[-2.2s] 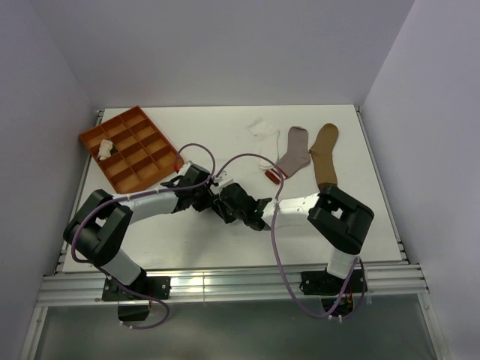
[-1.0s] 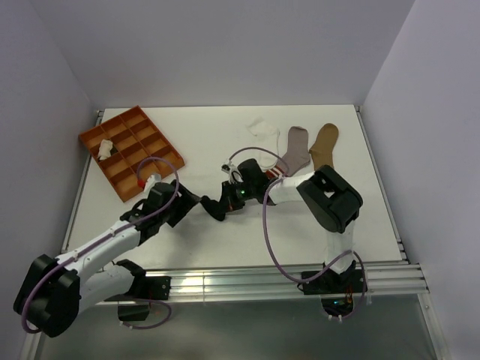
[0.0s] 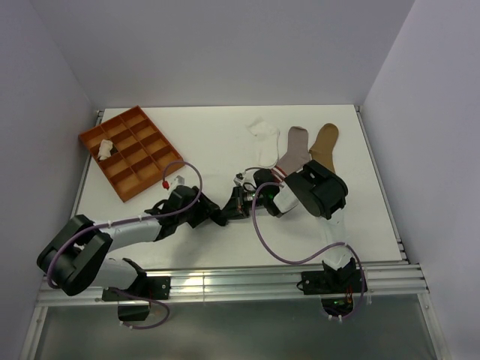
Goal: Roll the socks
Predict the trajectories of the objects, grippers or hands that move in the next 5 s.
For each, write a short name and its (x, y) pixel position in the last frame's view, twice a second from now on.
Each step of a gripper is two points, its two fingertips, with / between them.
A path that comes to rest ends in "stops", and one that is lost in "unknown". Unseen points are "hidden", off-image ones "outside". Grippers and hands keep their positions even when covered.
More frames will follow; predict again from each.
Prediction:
black sock: (217, 214) (217, 214) (219, 211) (221, 208) (212, 203) (182, 183) (139, 159) (121, 154) (118, 159) (115, 163) (115, 163)
robot's left gripper: (207, 216)/(218, 207) (209, 215)/(219, 206) (215, 209)/(219, 205) (217, 206)/(221, 203) (207, 205)/(212, 202) (178, 171)/(183, 168) (132, 147)/(137, 143) (111, 153)/(116, 150) (108, 151)/(114, 150) (110, 160)/(116, 160) (111, 166)/(117, 166)
robot's right gripper: (218, 217)/(218, 217) (219, 216)/(219, 216) (222, 213)/(222, 213) (226, 207)/(230, 210) (259, 197)/(266, 198) (287, 176)/(306, 179) (293, 176)/(314, 179) stops

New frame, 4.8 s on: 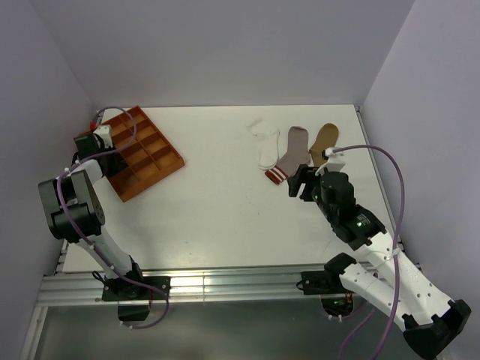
robot's left gripper: (111, 166)/(117, 165) (113, 166)/(118, 166) (115, 167)/(120, 167) (113, 166)/(122, 167) (112, 163)/(124, 163) (114, 163)/(121, 162) (116, 166)/(122, 165) (115, 167)/(124, 165) (113, 166)/(125, 163) (111, 169)/(124, 164) (105, 160)/(118, 155)

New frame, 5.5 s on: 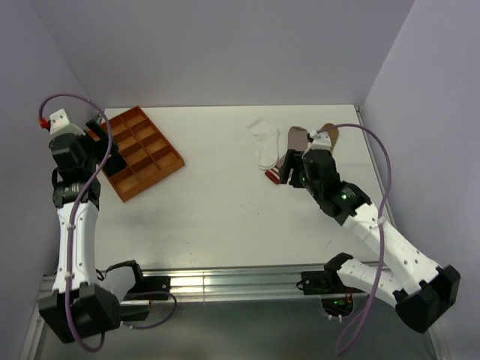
white sock: (265, 142) (265, 142) (253, 158) (221, 196) (247, 209) (248, 209) (241, 203) (239, 201) (231, 194) (228, 191) (228, 191)
robot's left gripper: (87, 147)/(109, 134) (116, 158)/(142, 150) (132, 169)/(158, 164) (134, 169)/(160, 164) (137, 169)/(162, 165) stops
robot's right gripper: (280, 169)/(299, 171) (262, 159)/(272, 160) (259, 162)/(263, 162) (221, 215)/(224, 214) (262, 186)/(266, 187) (258, 198)/(262, 198) (241, 183)/(244, 183) (236, 204)/(240, 203) (216, 207)/(220, 205) (213, 200)/(220, 195) (211, 220)/(216, 210)

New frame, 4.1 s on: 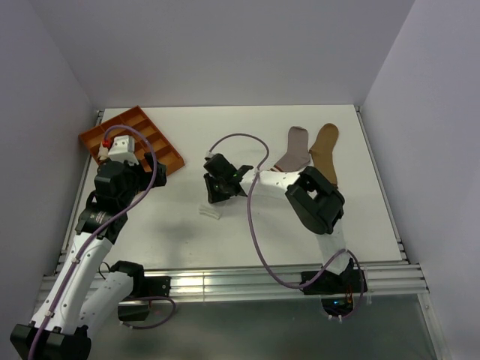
robot's left gripper: (140, 169)/(164, 166) (140, 169)/(165, 166) (139, 169)/(164, 166) (139, 169)/(164, 166) (139, 169)/(164, 166) (139, 169)/(164, 166) (143, 171)/(167, 166) (167, 194)/(185, 185) (181, 216)/(189, 211) (193, 212)/(197, 209) (194, 209)/(198, 206)
robot's right gripper: (210, 201)/(214, 200) (215, 207)/(223, 199) (211, 222)/(215, 213) (211, 218)/(216, 209) (213, 218)/(217, 210) (214, 215)/(214, 215) (211, 212)/(211, 212) stops

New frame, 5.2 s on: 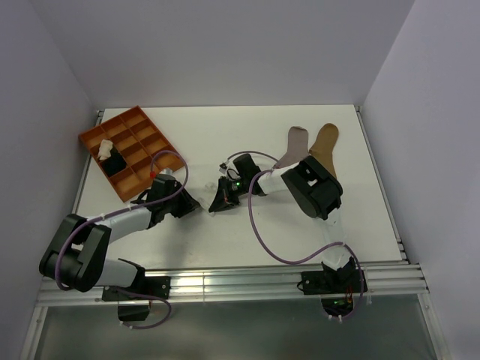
robot's right gripper: (210, 211)/(210, 211) (210, 211)/(210, 211) (210, 211)/(210, 211) (209, 211)/(209, 211) (209, 211)/(209, 211) (210, 209)/(212, 209) (207, 197)/(210, 196) (202, 210)/(202, 210) (210, 206)/(211, 205) (209, 206)/(211, 205) (208, 210)/(211, 207)

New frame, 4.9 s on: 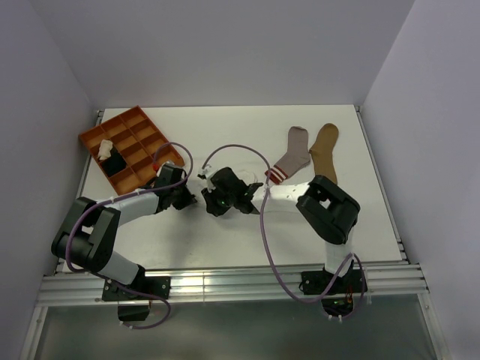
robot's left gripper: (194, 200)/(194, 200) (194, 200)/(194, 200) (194, 200)/(194, 200) (194, 200)/(194, 200) (194, 200)/(194, 200) (194, 200)/(194, 200) (193, 201)/(193, 200) (180, 203)/(189, 196) (187, 210)/(195, 203) (193, 207)/(198, 203) (195, 205)/(195, 205)

